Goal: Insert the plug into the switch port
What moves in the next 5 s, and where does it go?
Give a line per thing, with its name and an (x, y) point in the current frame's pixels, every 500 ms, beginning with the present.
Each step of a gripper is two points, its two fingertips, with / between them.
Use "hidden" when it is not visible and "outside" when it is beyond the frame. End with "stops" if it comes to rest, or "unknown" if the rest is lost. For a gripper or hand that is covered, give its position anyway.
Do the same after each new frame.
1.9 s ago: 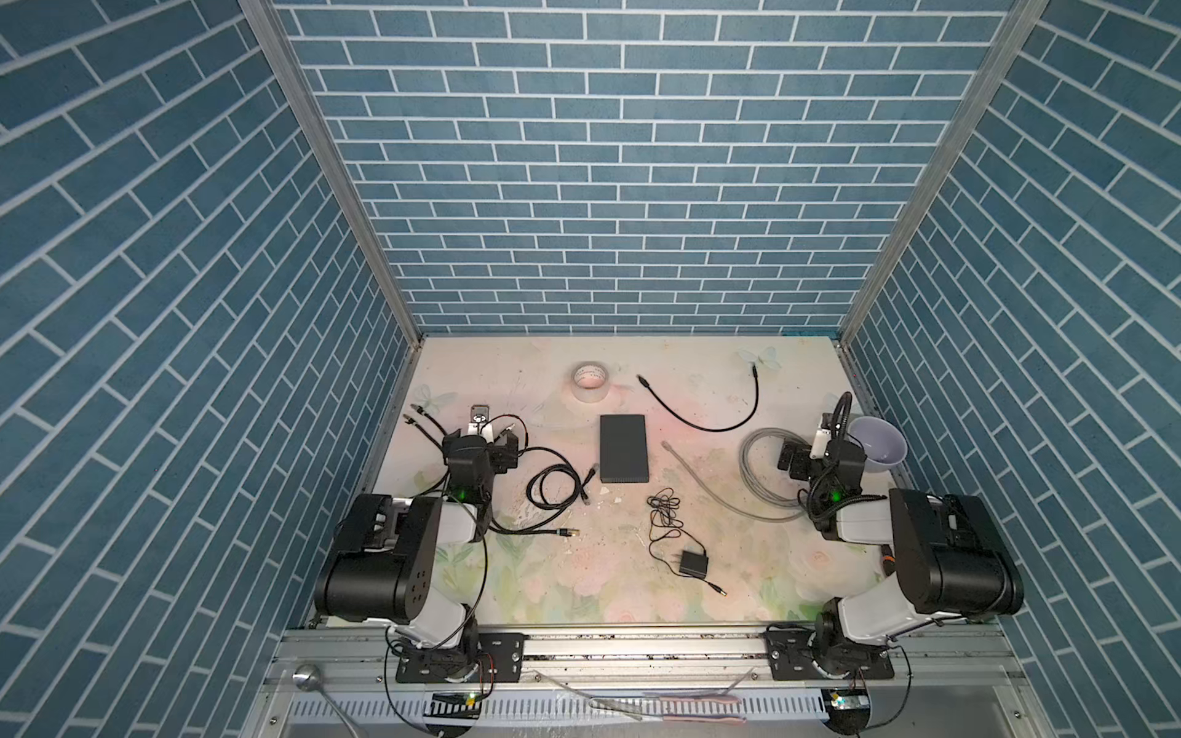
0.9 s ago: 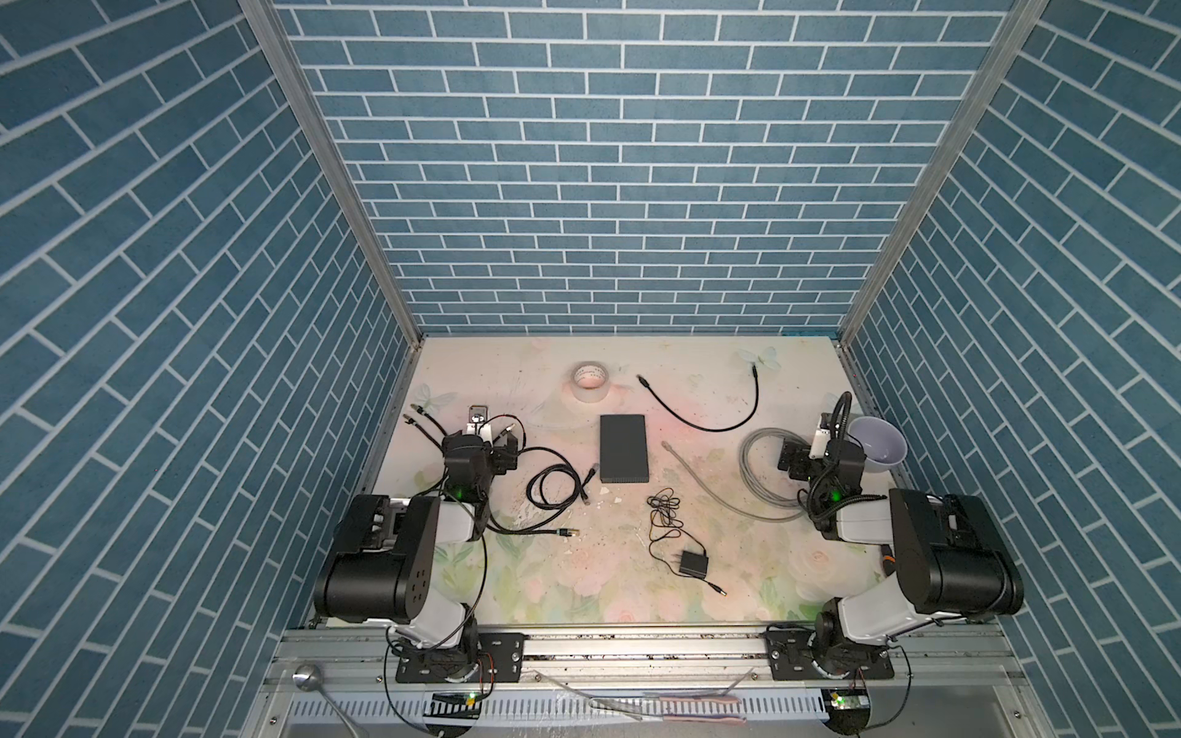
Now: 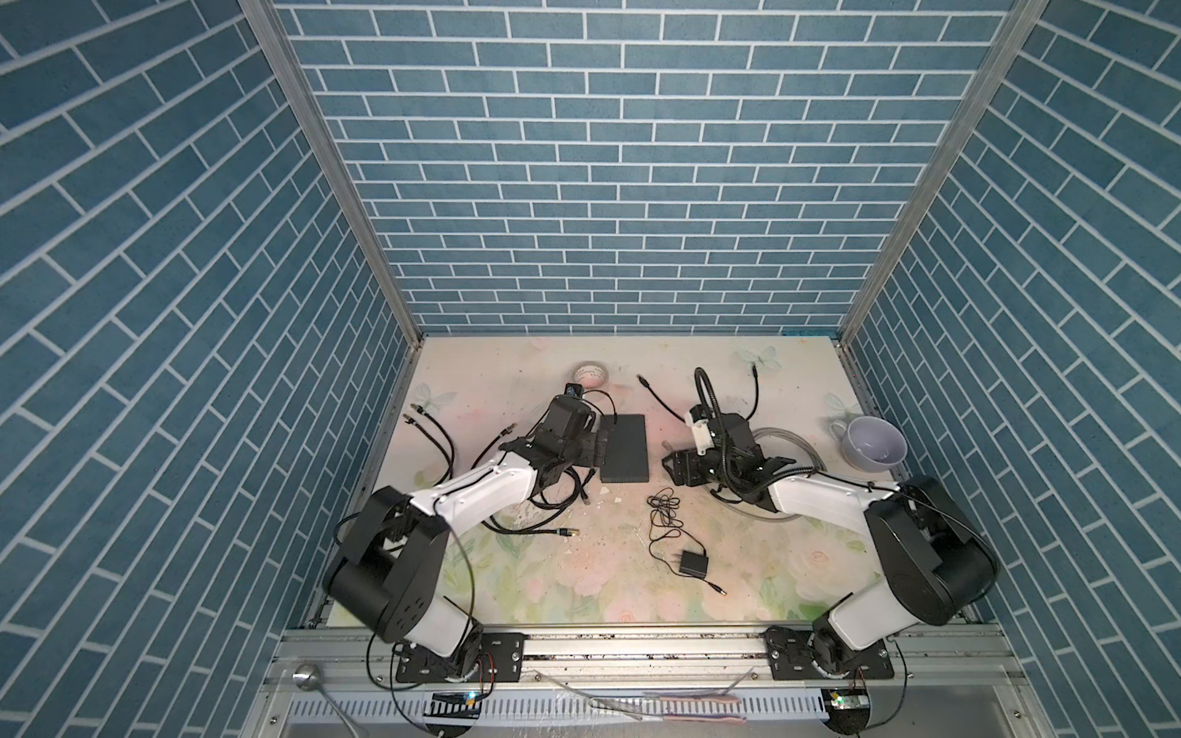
black network switch: (624, 448) (633, 448) (648, 448) (662, 448) (655, 447) (644, 445) stops
black power adapter with cord and plug: (681, 542) (681, 542) (681, 542) (681, 542) (681, 542) (681, 542) (681, 542) (681, 542) (681, 542) (681, 542) (664, 519)
robot's left gripper: (564, 434)/(603, 439) (591, 445)/(623, 444) (629, 452)/(657, 452) (619, 429)/(648, 430) (605, 447)/(634, 448) (592, 433)/(610, 437) (705, 554)/(707, 574) (725, 577)/(724, 592) (715, 577)/(713, 588) (716, 579)/(715, 581) (684, 459)/(685, 460)
robot's right gripper: (665, 461)/(693, 457) (657, 461)/(682, 460) (695, 446)/(721, 452) (694, 460)/(719, 467) (671, 458)/(694, 463) (650, 454)/(671, 458) (726, 453)/(750, 465) (745, 457)/(768, 472) (748, 459)/(770, 475) (750, 464)/(771, 479) (723, 437)/(739, 446)

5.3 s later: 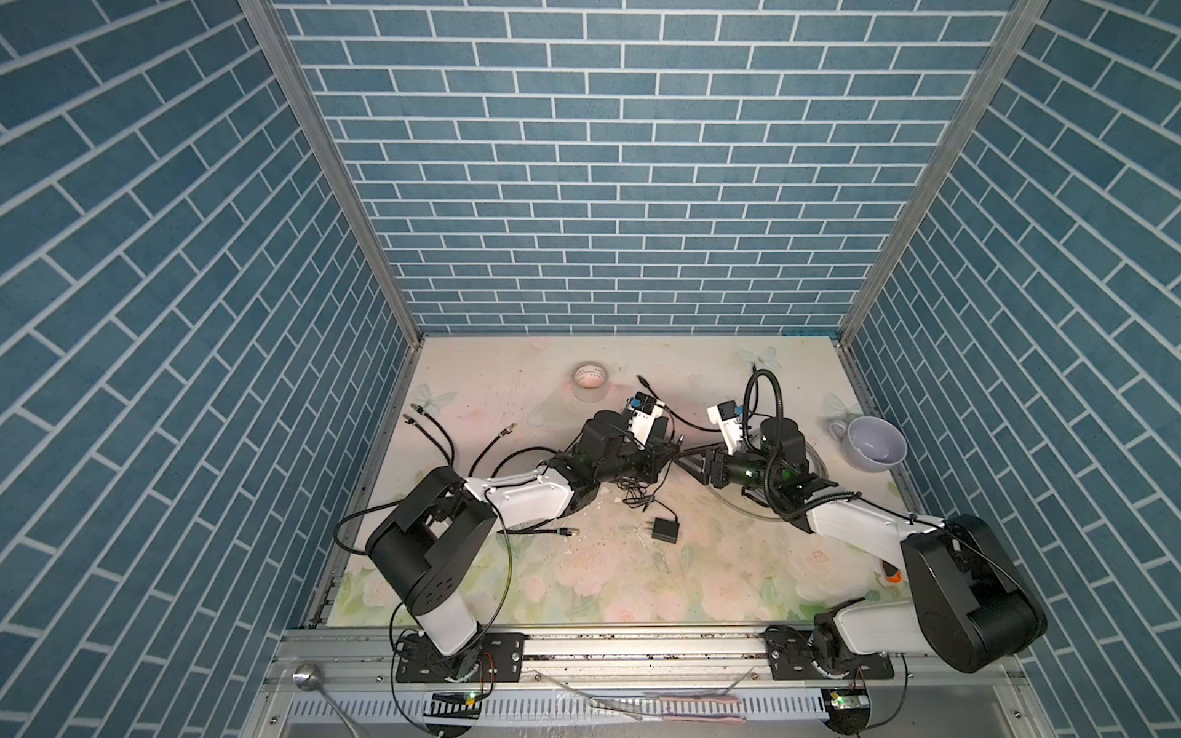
robot's left gripper: (677, 448)/(678, 448) (676, 437)/(677, 438) (676, 435)/(677, 436) (674, 434)/(675, 434) (648, 437)/(662, 441) (654, 452)/(668, 458) (664, 457)/(674, 461) (668, 459)/(671, 460) (660, 460)/(662, 460) (658, 452)/(660, 452) (658, 448)/(660, 448)
robot's right gripper: (676, 457)/(685, 454) (665, 454)/(670, 451) (662, 453)/(662, 453) (658, 452)/(658, 452) (661, 470)/(661, 470) (663, 485)/(663, 485) (662, 490)/(662, 490) (661, 492)/(661, 492) (662, 487)/(669, 482) (652, 473)/(657, 468) (657, 460)/(660, 458)

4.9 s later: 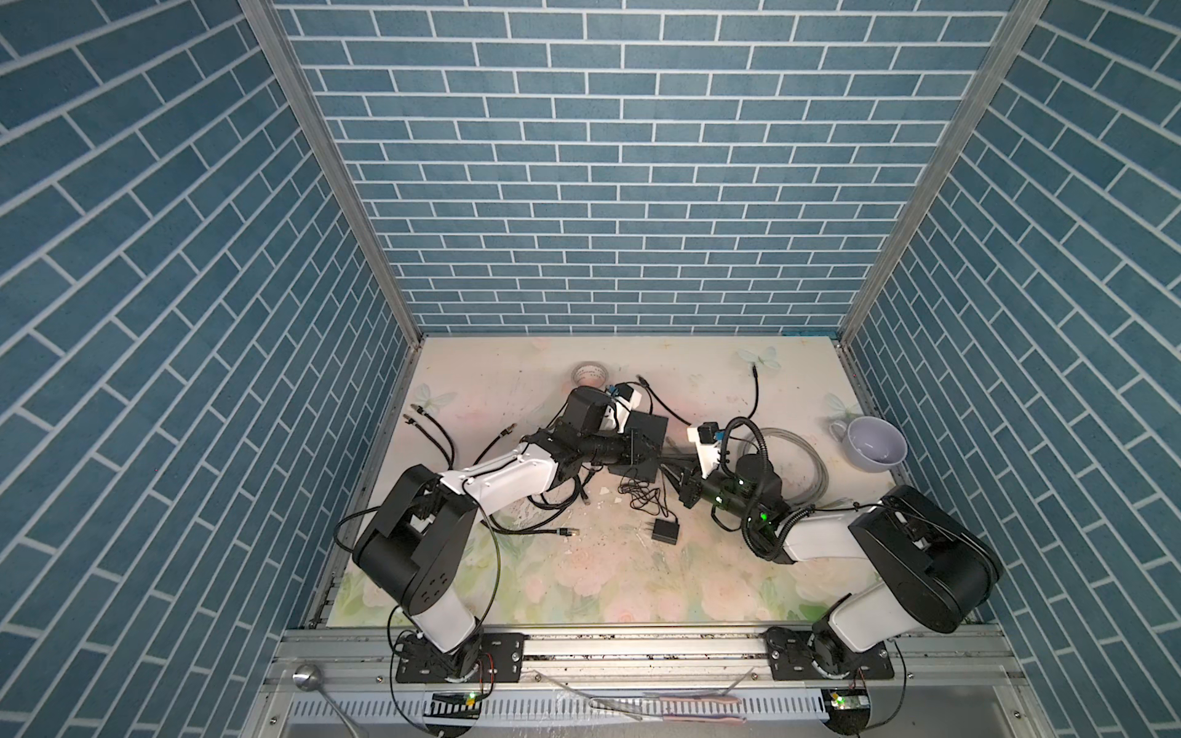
robot's left gripper: (658, 448)/(660, 448) (657, 449)/(659, 449) (608, 435)/(626, 435) (610, 437)/(629, 437) (607, 428)/(626, 428) (596, 423)/(615, 426) (604, 418)/(623, 423) stops
robot's right gripper: (658, 460)/(661, 458) (657, 460)/(657, 460) (667, 472)/(667, 472) (672, 458)/(672, 458) (648, 450)/(648, 450) (649, 453)/(649, 453) (664, 444)/(664, 444) stops

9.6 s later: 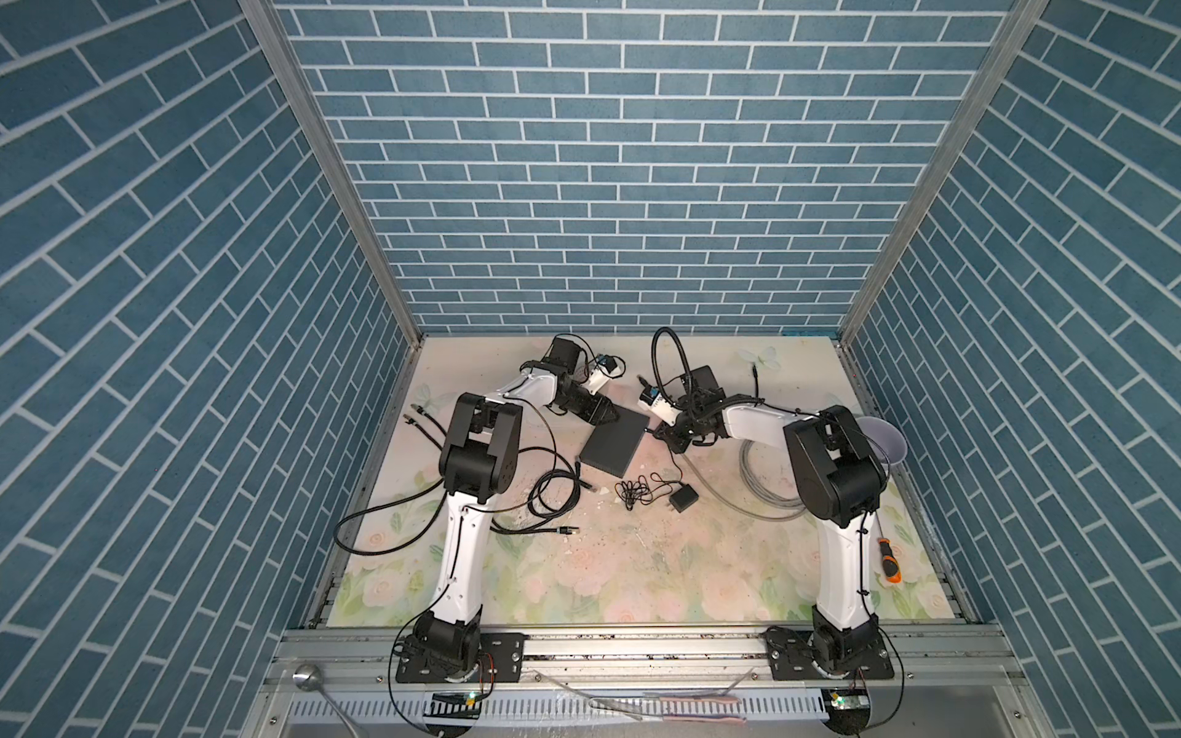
black network switch: (613, 441) (606, 442) (591, 443) (572, 443) (572, 443) (572, 444) (572, 445) (572, 446) (600, 445) stops
robot's left gripper: (612, 414)/(622, 420) (608, 414)/(618, 420) (615, 414)/(623, 421) (628, 426)/(640, 432) (596, 410)/(613, 412) (560, 422)/(579, 422) (561, 422)/(579, 421) (565, 425)/(583, 423) (581, 430)/(599, 429) (584, 419)/(602, 417) (592, 422)/(610, 421)
robot's right gripper: (651, 435)/(651, 435) (646, 433)/(647, 433) (620, 462)/(620, 461) (610, 460)/(612, 456) (623, 439)/(631, 429) (603, 460)/(614, 450) (603, 462)/(611, 456) (608, 456)/(610, 455) (632, 444)/(635, 443) (649, 429)/(656, 424) (638, 445)/(643, 440)

